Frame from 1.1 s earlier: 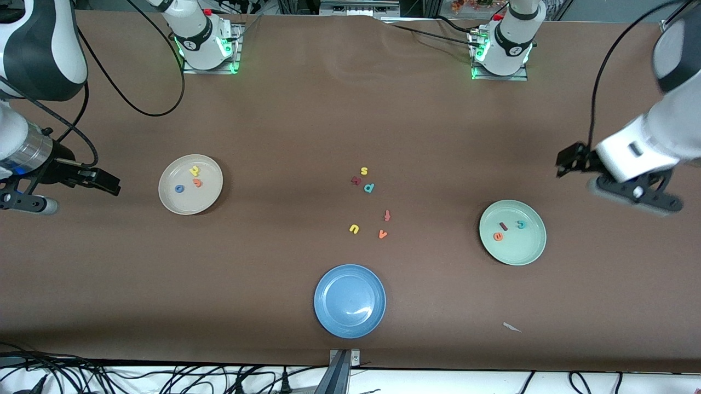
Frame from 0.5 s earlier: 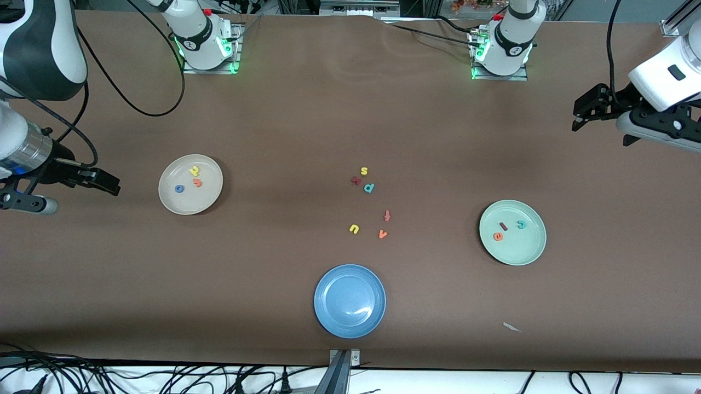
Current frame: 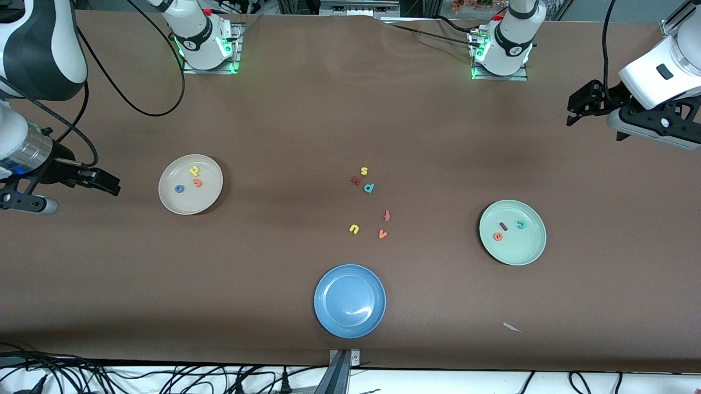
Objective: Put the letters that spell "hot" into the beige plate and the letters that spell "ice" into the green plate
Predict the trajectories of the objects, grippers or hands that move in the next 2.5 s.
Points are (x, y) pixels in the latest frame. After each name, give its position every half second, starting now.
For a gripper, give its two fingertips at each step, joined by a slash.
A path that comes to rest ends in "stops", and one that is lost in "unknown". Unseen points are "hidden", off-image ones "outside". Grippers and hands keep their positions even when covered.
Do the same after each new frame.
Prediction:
robot's right gripper: (78, 185)/(117, 192) (78, 184)/(117, 192) (80, 184)/(119, 192) (83, 184)/(122, 192) (86, 184)/(124, 193) (93, 184)/(130, 192)

